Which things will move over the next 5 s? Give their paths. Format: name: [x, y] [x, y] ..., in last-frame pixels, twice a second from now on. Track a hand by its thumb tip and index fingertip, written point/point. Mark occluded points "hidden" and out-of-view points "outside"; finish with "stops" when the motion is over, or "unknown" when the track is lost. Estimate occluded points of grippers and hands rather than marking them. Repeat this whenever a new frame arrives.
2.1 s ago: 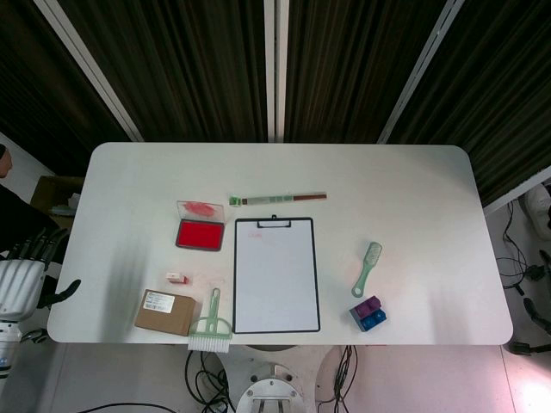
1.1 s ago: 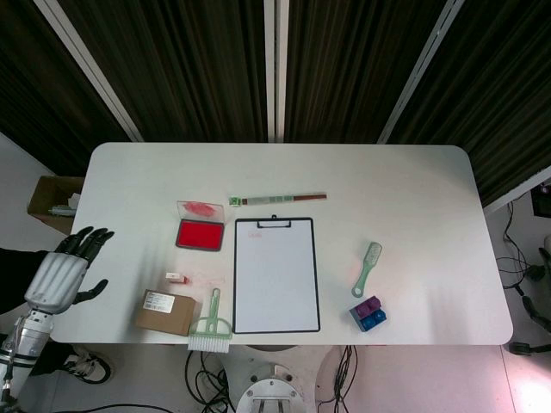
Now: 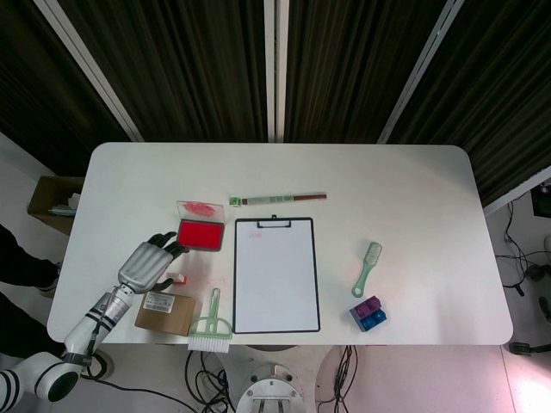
small white and red stamp: [176, 278] [176, 278] [176, 278] [176, 278] [177, 277] [179, 272] [181, 263] [200, 236] [201, 230] stops
red ink pad with clear lid: [200, 226] [200, 226] [200, 226] [200, 226] [200, 226] [200, 226] [200, 226] [200, 226] [200, 226] [202, 237] [205, 242]
left robot hand: [172, 281]/[188, 250] [175, 281]/[188, 259] [176, 281]/[187, 262] [175, 281]/[183, 266] [175, 280]/[181, 268] [176, 275]/[181, 265] [179, 268]/[182, 257] [197, 241]/[201, 229] [201, 233]/[204, 223] stops

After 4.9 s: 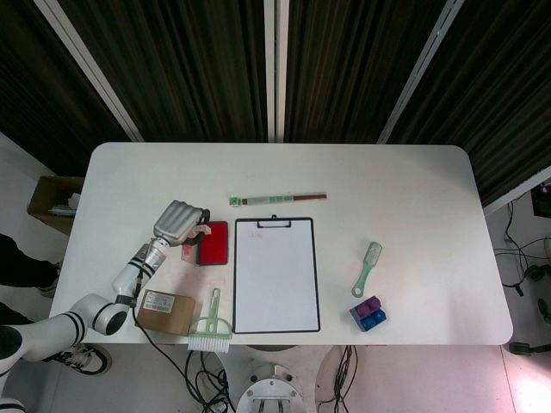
small white and red stamp: [201, 230] [206, 230] [206, 216] [165, 229] [162, 258] [168, 267] [172, 269] [173, 271] stops
left robot hand: [202, 234]/[206, 223] [208, 234]/[210, 224] [204, 221]/[207, 210] [162, 234]/[164, 222] [160, 263]/[162, 252] [167, 273]/[170, 261] [170, 275]/[174, 263] [171, 276]/[176, 265] [171, 278]/[176, 266] [166, 277]/[174, 261] [166, 269]/[178, 231]

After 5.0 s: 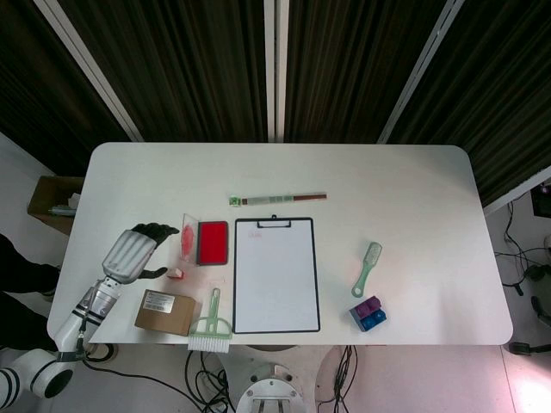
red ink pad with clear lid: [205, 242] [205, 242] [205, 242] [201, 242] [194, 240] [192, 240] [192, 240] [192, 240] [192, 240] [195, 239] [199, 241]
left robot hand: [166, 269]/[178, 231] [196, 262]/[215, 214] [190, 263]/[214, 217] [188, 260]/[208, 213] [176, 246]/[195, 199] [173, 243]/[192, 196] [166, 251]/[191, 205] [164, 252]/[188, 207] [162, 251]/[186, 205] [167, 251]/[192, 206] [167, 250]/[194, 206]
person's left hand: outside outside [6, 217]/[3, 229] [3, 235]/[3, 247] outside outside outside outside outside outside [19, 169]/[43, 176]

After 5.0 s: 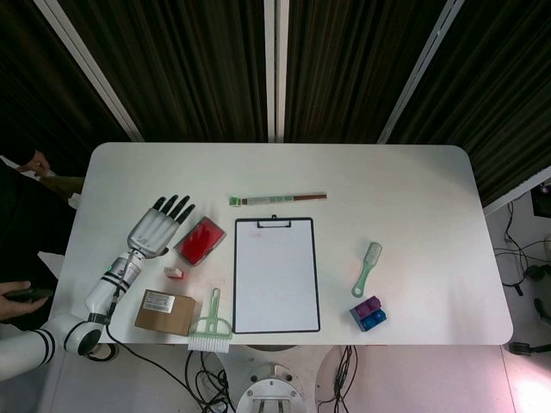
red ink pad with clear lid: [199, 241] [199, 241] [199, 241] [190, 225] [180, 203] [191, 208] [207, 215] [214, 218] stops
small cardboard box: [165, 312] [165, 312] [165, 312] [165, 312] [165, 312] [165, 312] [165, 312] [165, 312] [166, 310] [206, 286] [301, 235]
left robot hand: [167, 250]/[194, 206] [182, 256]/[201, 205] [218, 262]/[223, 212] [223, 258]/[226, 209] [199, 251]/[210, 204] [169, 250]/[180, 206] [145, 263]/[152, 221] [134, 271]/[137, 225] [129, 271]/[128, 221] stops
person's left hand: [19, 169]/[43, 176] [41, 190]/[53, 192] [124, 216]/[135, 214] [168, 234]/[188, 215] [169, 207]/[192, 191] [180, 192]/[197, 186] [187, 187]/[203, 181] [191, 183]/[202, 174] [197, 179]/[207, 163] stops
person's right hand: [28, 284]/[47, 299] outside outside outside outside outside outside [94, 269]/[108, 282] [185, 293]/[208, 316] [223, 273]/[250, 296] [317, 234]/[330, 243]

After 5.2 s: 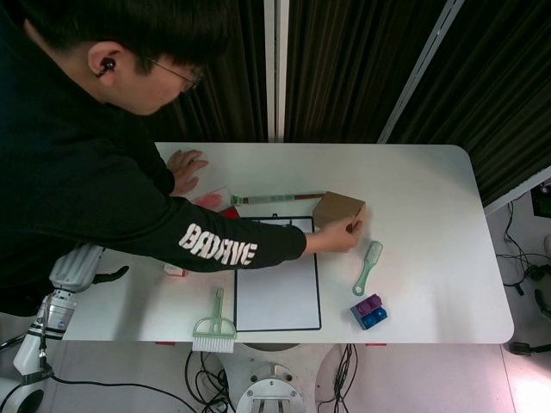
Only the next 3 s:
red ink pad with clear lid: [214, 216] [214, 217] [214, 218] [211, 219] [201, 222] stops
left robot hand: [127, 268]/[124, 221] [127, 266]/[121, 220] [124, 265]/[116, 218] [117, 264]/[102, 218] [107, 269]/[92, 224] [104, 274]/[89, 228] [103, 277]/[88, 231]
right robot hand: [537, 291]/[549, 244] [540, 291]/[549, 245] [543, 292]/[549, 246] [542, 295]/[549, 248] [537, 294]/[549, 247] [531, 299]/[546, 252] [511, 293]/[517, 245]
person's left hand: [197, 179]/[208, 163] [193, 182]/[205, 167] [190, 189]/[203, 177] [193, 205]/[204, 198] [174, 207]/[179, 205] [108, 218]/[112, 213] [19, 261]/[31, 254]
person's right hand: [354, 219]/[362, 221] [285, 178]/[293, 186] [211, 134]/[217, 150] outside outside outside outside

